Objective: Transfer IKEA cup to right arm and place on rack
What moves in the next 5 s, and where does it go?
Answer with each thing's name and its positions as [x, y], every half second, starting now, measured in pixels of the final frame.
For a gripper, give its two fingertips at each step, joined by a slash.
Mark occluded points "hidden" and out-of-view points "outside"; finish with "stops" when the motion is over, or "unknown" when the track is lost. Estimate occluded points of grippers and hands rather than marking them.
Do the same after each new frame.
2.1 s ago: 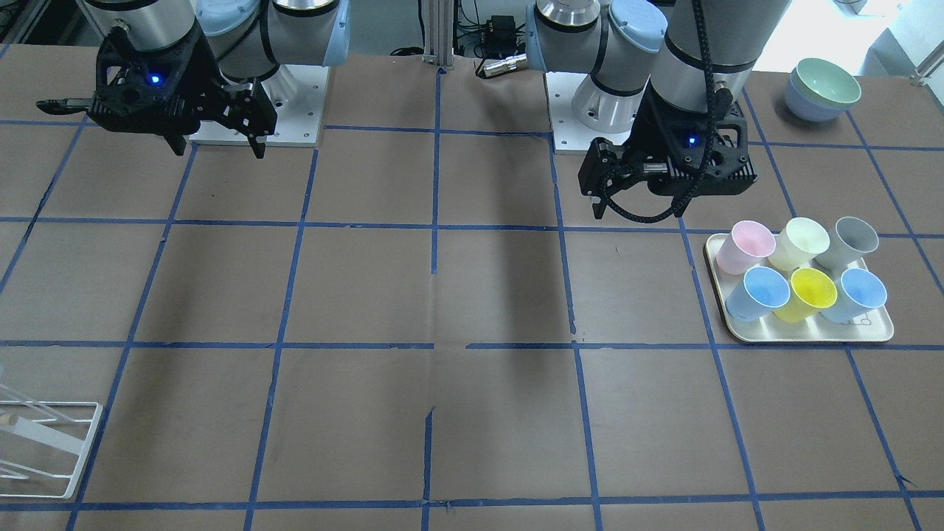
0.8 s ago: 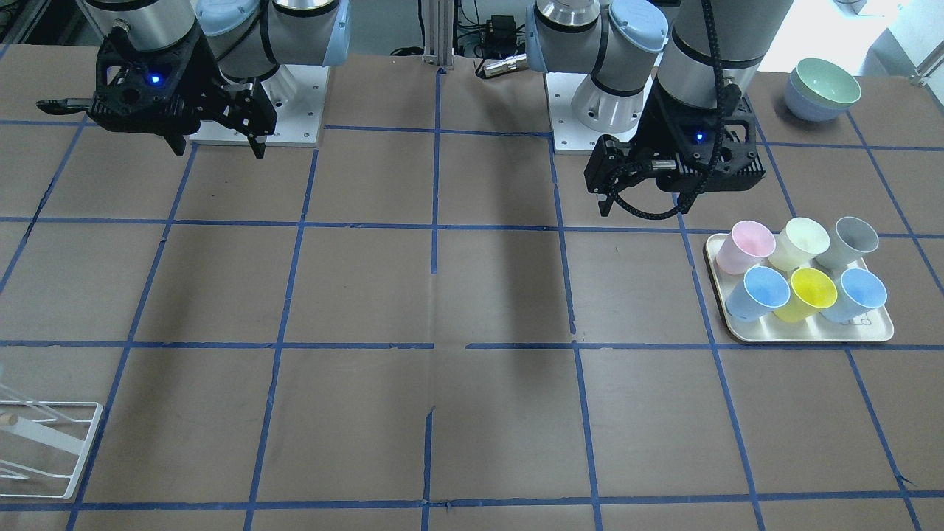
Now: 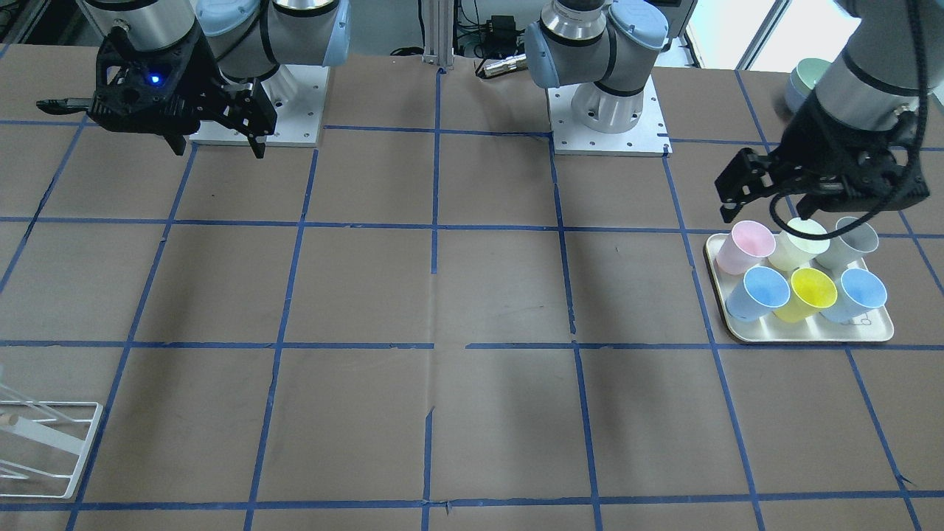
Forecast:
light blue cup: [855, 295] [855, 295] [855, 295] [855, 295] [855, 295] [863, 294] [877, 291] [883, 286] [810, 249] [734, 216] [638, 201]
robot's left gripper: [795, 215]/[725, 218] [882, 238]/[817, 226] [928, 290]/[869, 269] [922, 306]/[868, 286] [905, 314]/[856, 294] [885, 312]/[866, 305] [883, 307]/[880, 306] [916, 298]/[914, 297] [860, 266]/[858, 265] [733, 226]/[733, 224] [631, 191]/[631, 189]
robot's right gripper: [260, 157]/[190, 155] [260, 157]/[189, 155] [260, 163]/[189, 162] [262, 171]/[192, 171] [307, 186]/[243, 194] [357, 177]/[302, 197] [408, 163]/[365, 197] [437, 117]/[408, 171] [443, 101]/[431, 157] [444, 105]/[434, 157] [443, 132]/[434, 175]

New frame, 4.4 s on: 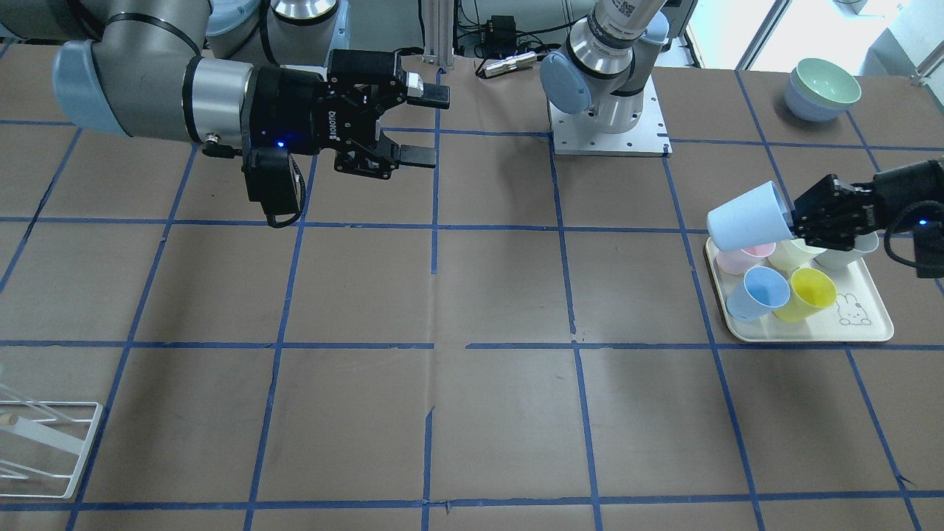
light blue cup: [749, 218] [653, 203] [557, 189] [497, 181] [482, 180] [480, 179] [478, 179] [478, 181] [475, 184] [463, 188] [428, 203]
robot's left gripper: [754, 232]/[754, 230] [645, 193]/[645, 191] [556, 198]/[556, 196] [491, 201]/[491, 199] [484, 199]/[484, 197] [480, 197]/[481, 195] [478, 198]/[478, 196] [478, 201]/[478, 199] [479, 203]/[479, 201] [479, 205]/[480, 190] [496, 202]/[504, 163]
robot's right gripper: [444, 103]/[434, 156] [443, 128]/[434, 174] [443, 137]/[436, 175] [442, 135]/[439, 171] [441, 140]/[439, 174] [441, 153]/[439, 185] [442, 150]/[443, 182] [446, 165]/[447, 190] [450, 174]/[450, 192] [445, 175]/[445, 194] [392, 191]/[399, 209]

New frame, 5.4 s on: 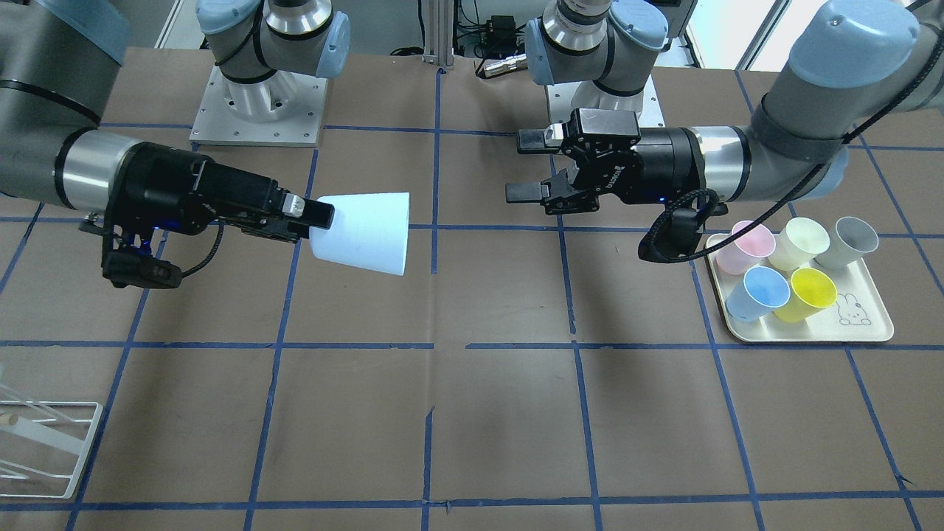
light blue cup: [361, 232] [304, 241] [226, 253] [108, 268] [51, 292] [21, 319] [5, 341] [3, 358] [4, 369] [6, 377] [9, 381]
robot's left gripper: [502, 191]/[512, 145] [527, 176]/[522, 120] [570, 186]/[532, 151] [620, 180]/[559, 165] [659, 199]/[592, 198] [653, 204]/[584, 203] [656, 190]/[587, 190] stops
robot's right gripper: [338, 214]/[347, 230] [275, 233]/[265, 240] [206, 232]/[174, 233] [124, 246]/[76, 246] [52, 280]/outside [23, 305]/outside [8, 325]/outside [9, 339]/outside [4, 351]/outside [15, 358]/outside [24, 363]/outside

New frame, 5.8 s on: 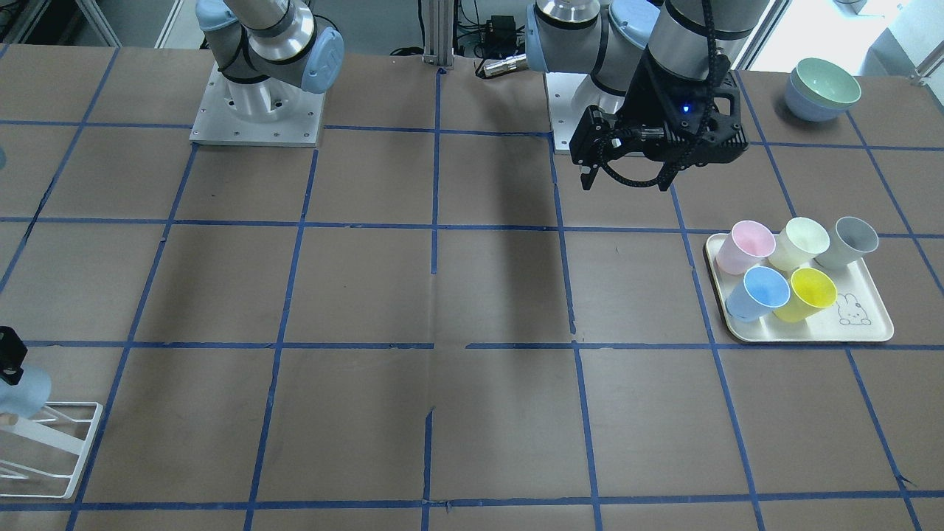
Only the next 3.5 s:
robot's right gripper: [25, 377]/outside [31, 376]/outside [21, 355]/outside [43, 273]/outside [134, 215]/[59, 214] [238, 173]/[164, 173] [256, 129]/[185, 129] [260, 130]/[190, 130]

